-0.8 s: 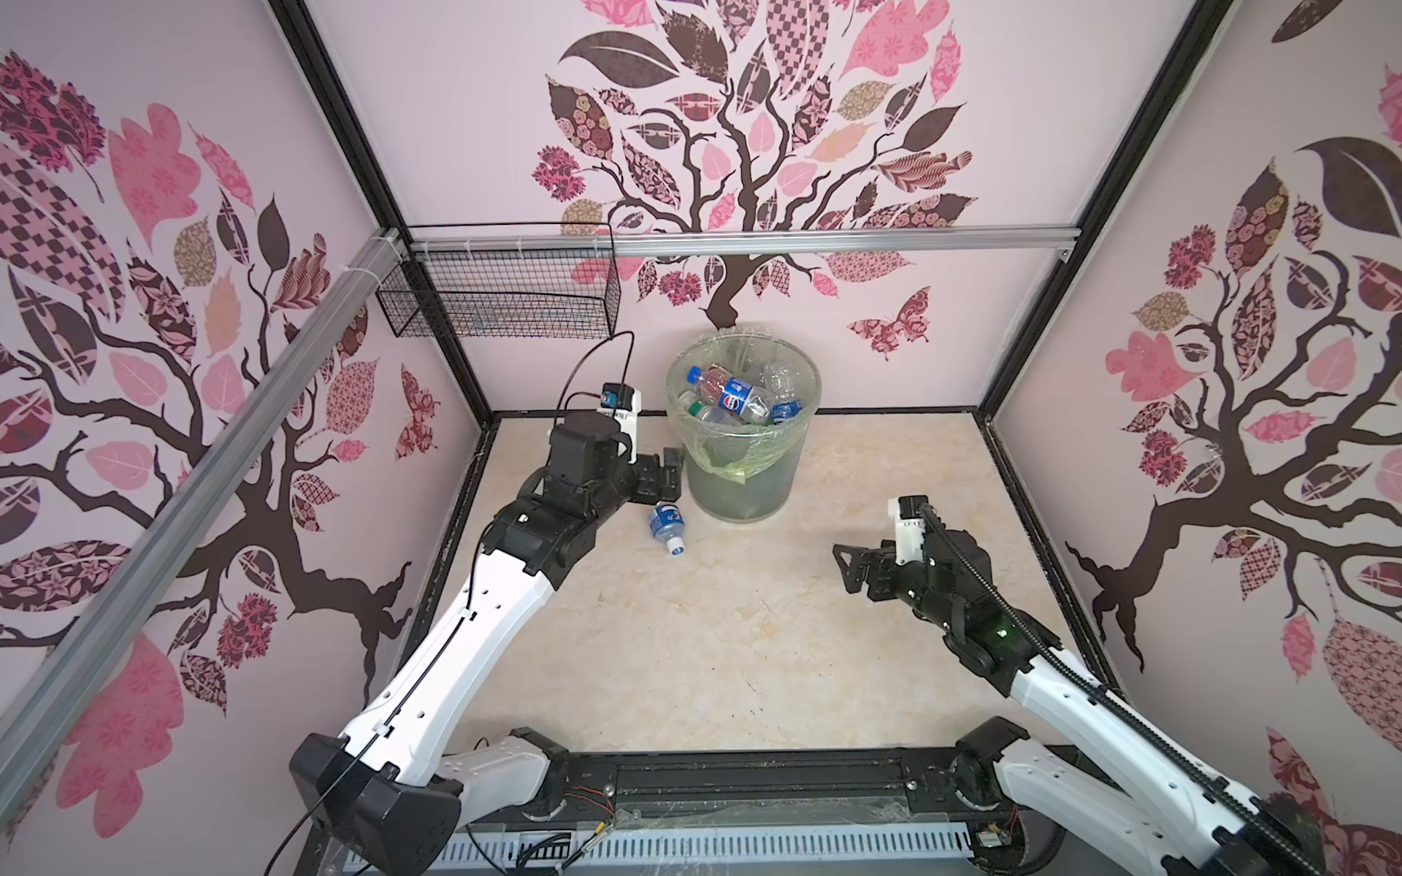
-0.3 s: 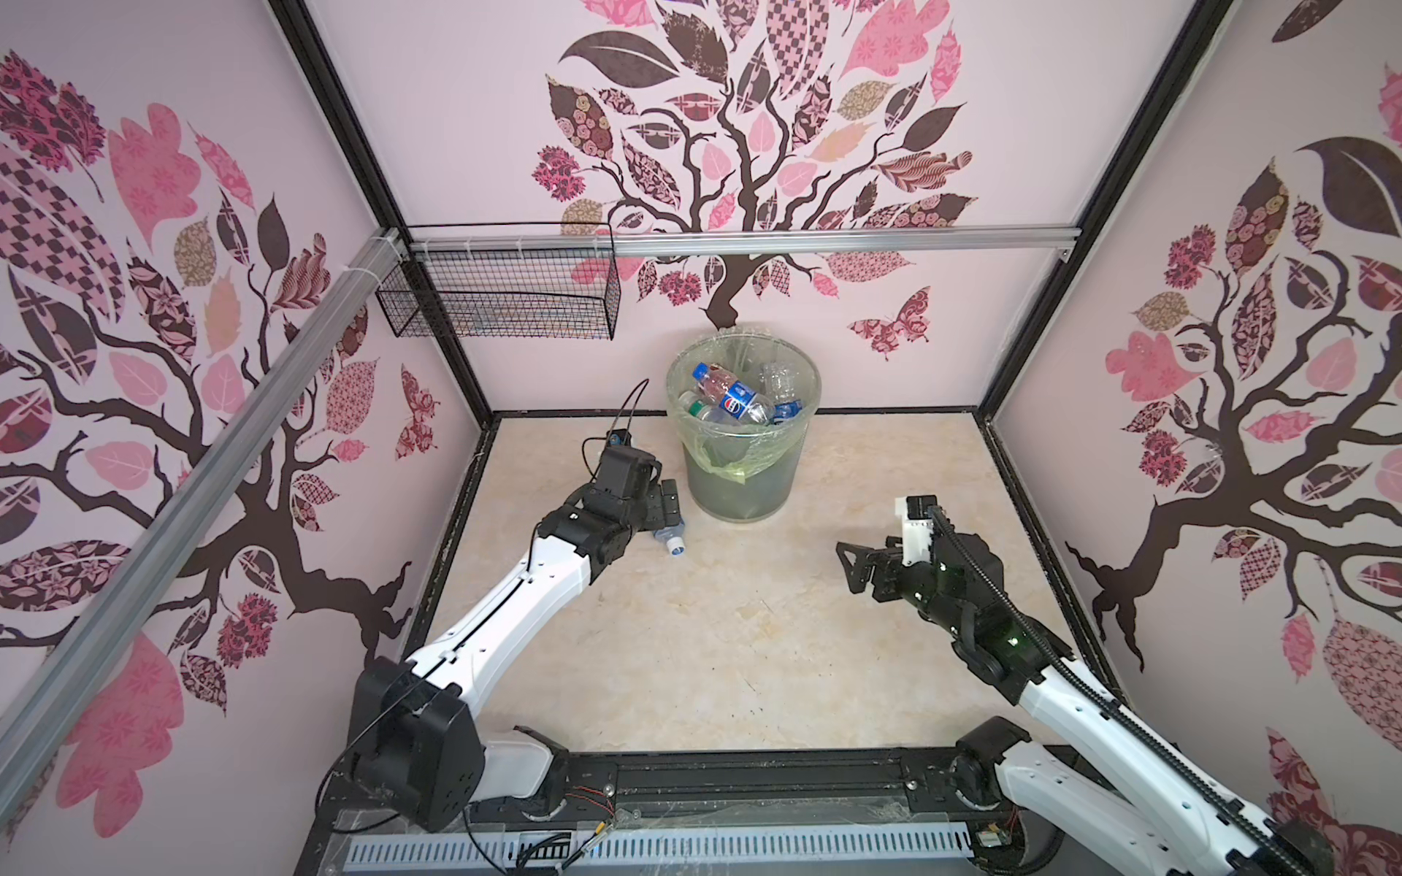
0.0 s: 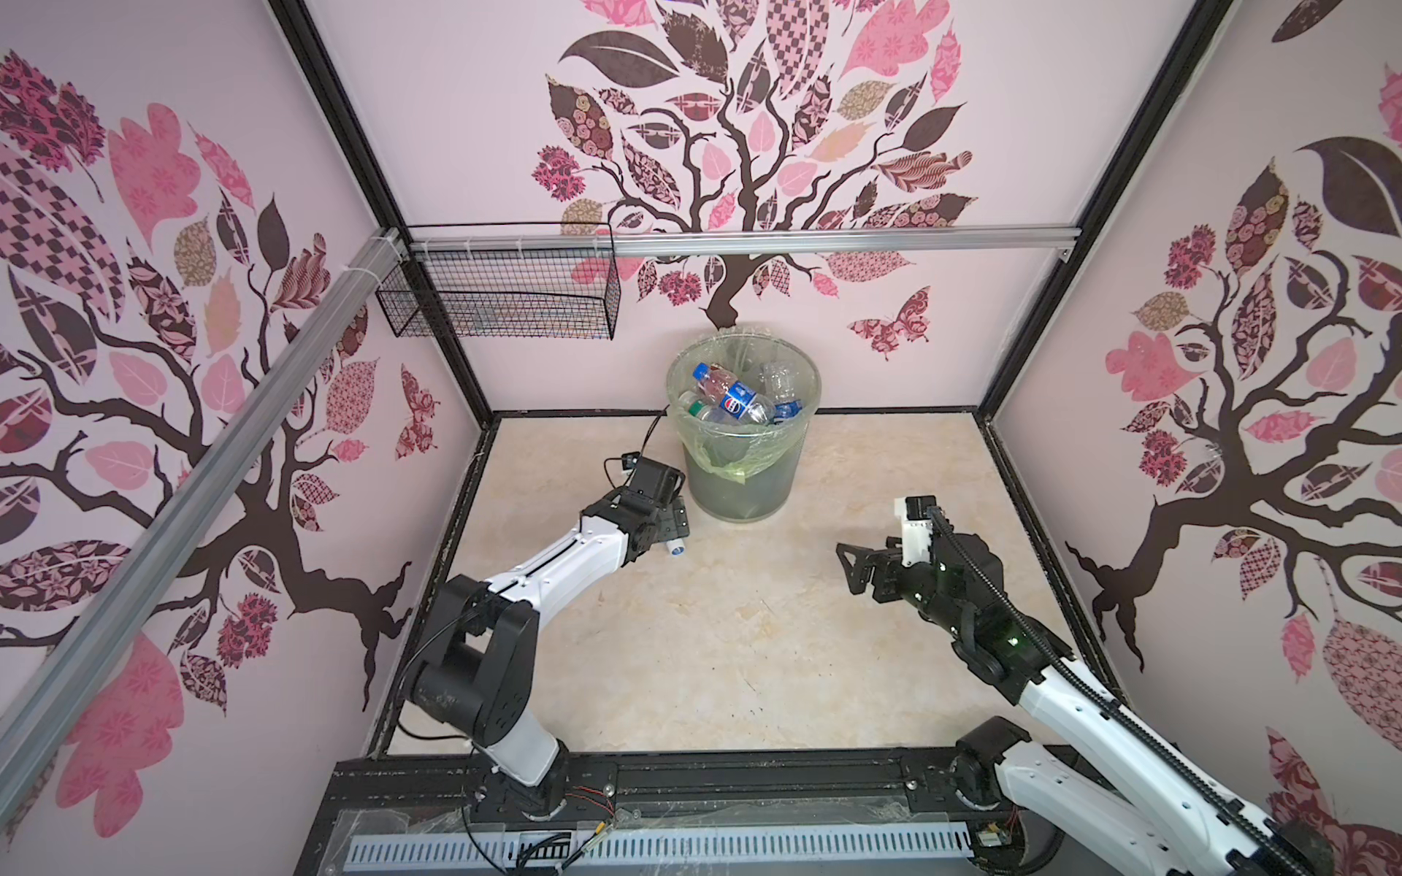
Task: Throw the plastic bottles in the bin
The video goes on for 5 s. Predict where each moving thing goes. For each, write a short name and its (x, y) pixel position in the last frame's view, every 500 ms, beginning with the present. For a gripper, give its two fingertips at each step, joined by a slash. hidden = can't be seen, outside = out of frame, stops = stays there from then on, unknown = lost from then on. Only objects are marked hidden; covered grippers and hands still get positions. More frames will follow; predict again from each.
clear plastic bottle with blue label and white cap: (664, 515) (664, 515) (662, 515) (655, 519) (634, 517) (596, 517) (653, 420) (765, 403) stops
robot's left gripper: (622, 523)/(673, 514) (639, 523)/(683, 512) (642, 517)/(674, 509) (643, 526)/(671, 518) (626, 516)/(655, 510) (583, 517)/(615, 514) (634, 419)/(664, 417) (635, 393)/(689, 386) (546, 482)/(610, 473) (533, 540)/(593, 527) (508, 540)/(562, 520)
robot's right gripper: (838, 547)/(887, 541) (838, 547)/(887, 540) (838, 548)/(887, 542) (838, 548)/(886, 542) (837, 548)/(886, 542) (837, 549)/(885, 542) (839, 546)/(886, 541) (843, 545)/(890, 539) (840, 545)/(888, 541) (856, 512)/(913, 510) (919, 526)/(975, 543)

